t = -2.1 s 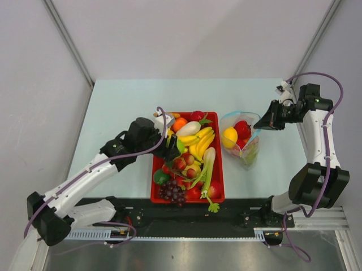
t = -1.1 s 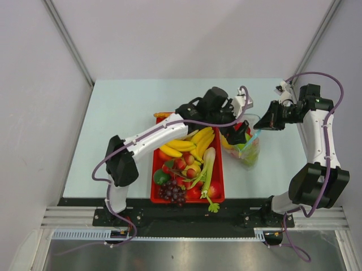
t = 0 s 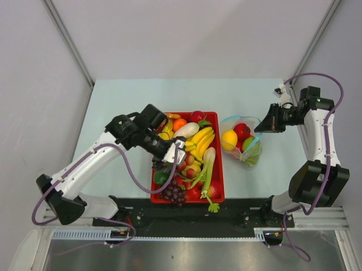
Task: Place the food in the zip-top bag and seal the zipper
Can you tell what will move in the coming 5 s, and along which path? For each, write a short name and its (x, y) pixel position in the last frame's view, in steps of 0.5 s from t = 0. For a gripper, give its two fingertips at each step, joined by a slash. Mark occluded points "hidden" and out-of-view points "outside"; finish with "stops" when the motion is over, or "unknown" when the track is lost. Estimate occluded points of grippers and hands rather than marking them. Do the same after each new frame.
green apple: (251, 145) (250, 146) (249, 146) (249, 147) (249, 147) (249, 148) (253, 148) (254, 146) (254, 146) (255, 146) (247, 161)
bunch of purple grapes: (173, 193) (173, 193) (173, 193) (171, 190) (182, 171) (237, 122) (246, 129) (238, 139) (233, 144) (233, 144) (254, 141)
yellow lemon: (229, 140) (228, 141) (227, 142) (227, 142) (227, 143) (227, 145) (229, 148) (229, 148) (228, 148) (228, 148) hidden
red bell pepper: (242, 131) (241, 132) (240, 132) (240, 132) (239, 133) (240, 135) (241, 137) (241, 136) (240, 136) (241, 136) (230, 155)
left gripper: (166, 168)/(157, 168) (163, 189)/(154, 197) (174, 194)/(165, 200) (173, 190)/(165, 196) (183, 165)/(177, 173) (235, 117)/(233, 125) (244, 125)/(244, 133) (229, 135)/(226, 142) (223, 145)/(218, 151) (226, 148)/(221, 153) (245, 144)/(242, 147)
right gripper: (254, 129)/(255, 132) (252, 130)/(253, 133) (251, 132)/(252, 135) (251, 133)/(252, 135) (251, 134)/(252, 137) (252, 133)/(252, 135) (257, 129)/(258, 132) (254, 130)/(255, 132) (253, 130)/(254, 133) (254, 130)/(254, 133) (256, 120)/(257, 123)

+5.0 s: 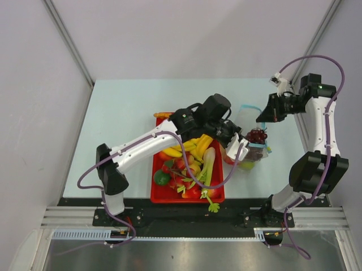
clear zip-top bag: (248, 139) (248, 141) (246, 144) (244, 146) (243, 147) (243, 147) (242, 146) (242, 146) (241, 145) (240, 143) (240, 143)
green apple: (247, 162) (252, 142) hidden hidden hidden hidden hidden hidden hidden (250, 145) (249, 144)
bunch of purple grapes: (256, 141) (254, 149) (254, 151) (249, 149) (249, 150) (249, 149) (248, 149) (248, 149) (245, 149) (240, 137) (241, 140)
red bell pepper: (230, 156) (234, 137) (233, 141) stops
left gripper: (246, 143)/(243, 147) (252, 147)/(249, 151) (253, 145)/(249, 150) (248, 134)/(242, 142) (257, 137)/(251, 145) (258, 136)/(251, 145) (256, 131)/(251, 140) (256, 129)/(252, 138) (254, 128)/(249, 136) (246, 118)/(241, 125) (245, 125)/(239, 134)
right gripper: (256, 120)/(257, 122) (253, 124)/(255, 126) (247, 123)/(249, 125) (251, 122)/(252, 124) (251, 119)/(252, 122) (251, 119)/(253, 121) (252, 120)/(253, 122) (252, 120)/(253, 123) (251, 120)/(253, 123) (248, 121)/(250, 124) (249, 121)/(250, 124)

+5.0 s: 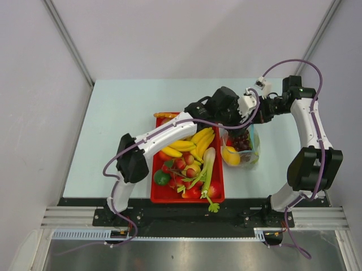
clear zip-top bag: (240, 143) (240, 142) (242, 142) (242, 134) (242, 135) (242, 137) (241, 139) (242, 140) (245, 143) (246, 145) (246, 147)
green apple: (249, 144) (249, 144) (251, 145) (255, 139) (257, 138) (258, 144) (256, 150) (258, 150) (264, 154) (265, 153) (266, 151)
bunch of purple grapes: (241, 141) (240, 137) (239, 134) (242, 128) (242, 129) (242, 132) (240, 133) (240, 133) (239, 133) (238, 136) (236, 139)
yellow lemon: (231, 156) (230, 156) (231, 156) (239, 140) (241, 142) (239, 147) (236, 149) (237, 149) (239, 151) (241, 153) (242, 156)
left gripper: (248, 124)/(242, 133) (221, 136)/(213, 142) (239, 149)/(235, 153) (236, 121)/(233, 125) (232, 123)/(230, 126) (231, 128)/(229, 132) (230, 131)/(229, 135) (232, 129)/(230, 133) (236, 122)/(230, 128) (250, 131)/(243, 136) (256, 133)/(253, 136)
right gripper: (249, 121)/(250, 124) (246, 121)/(247, 124) (244, 122)/(245, 125) (261, 123)/(274, 131) (274, 123)/(270, 134) (266, 125)/(258, 137) (256, 128)/(251, 139) (254, 133)/(253, 137) (255, 134)/(255, 136) (255, 135)/(255, 138) (257, 137)/(257, 139)

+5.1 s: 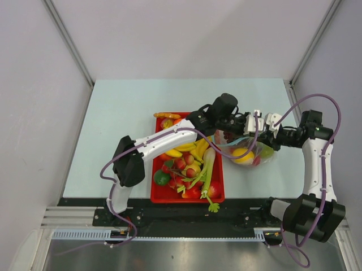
green apple: (266, 151) (268, 151) (270, 150) (269, 154) (261, 153) (259, 153) (259, 153) (260, 154) (258, 148) stops
bunch of purple grapes: (235, 139) (237, 140) (241, 141) (244, 143) (240, 144) (240, 146) (241, 147) (242, 148) (247, 148) (249, 144) (247, 143)
yellow lemon: (243, 156) (245, 156) (248, 155) (248, 154) (243, 154) (242, 156) (243, 157) (244, 158) (247, 159) (252, 159) (248, 160)
left gripper: (257, 133)/(254, 135) (255, 132)/(252, 135) (252, 132)/(249, 135) (246, 131)/(243, 133) (249, 134)/(246, 136) (249, 136)/(246, 138) (248, 137)/(246, 140) (248, 139)/(245, 142) (242, 137)/(240, 140) (233, 134)/(231, 136) (230, 132)/(228, 134)
right gripper: (257, 137)/(257, 139) (259, 136)/(259, 138) (261, 134)/(261, 136) (268, 136)/(268, 139) (263, 128)/(259, 145) (260, 130)/(256, 145) (259, 135)/(257, 144) (257, 140)/(257, 142) (265, 142)/(265, 145) (271, 143)/(271, 145) (269, 142)/(265, 150)

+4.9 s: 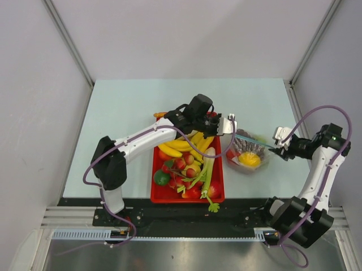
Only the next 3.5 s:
clear zip-top bag: (248, 151) (247, 152) (247, 152) (249, 147) (264, 122) (265, 113) (260, 119) (261, 119)
green apple: (259, 143) (259, 152) (259, 155) (262, 152) (278, 130) (281, 120) (275, 121) (275, 120)
bunch of purple grapes: (248, 143) (246, 145) (246, 145) (246, 140) (262, 114) (262, 105) (253, 111) (253, 111)
yellow lemon: (249, 160) (244, 162) (242, 163) (248, 156) (264, 131) (263, 123) (255, 129) (255, 129)
red bell pepper: (234, 155) (232, 153) (231, 153) (233, 149) (250, 125) (254, 115) (248, 119) (248, 119)
left gripper: (230, 132)/(228, 134) (230, 131)/(228, 133) (230, 131)/(228, 133) (227, 107)/(228, 132) (215, 94)/(218, 114) (189, 84)/(193, 100) (161, 75)/(167, 96) (137, 71)/(145, 92)
right gripper: (274, 143)/(269, 150) (256, 140)/(257, 151) (249, 141)/(251, 151) (256, 136)/(255, 141) (273, 113)/(272, 117) (269, 108)/(268, 112) (253, 112)/(263, 118) (255, 101)/(275, 110)

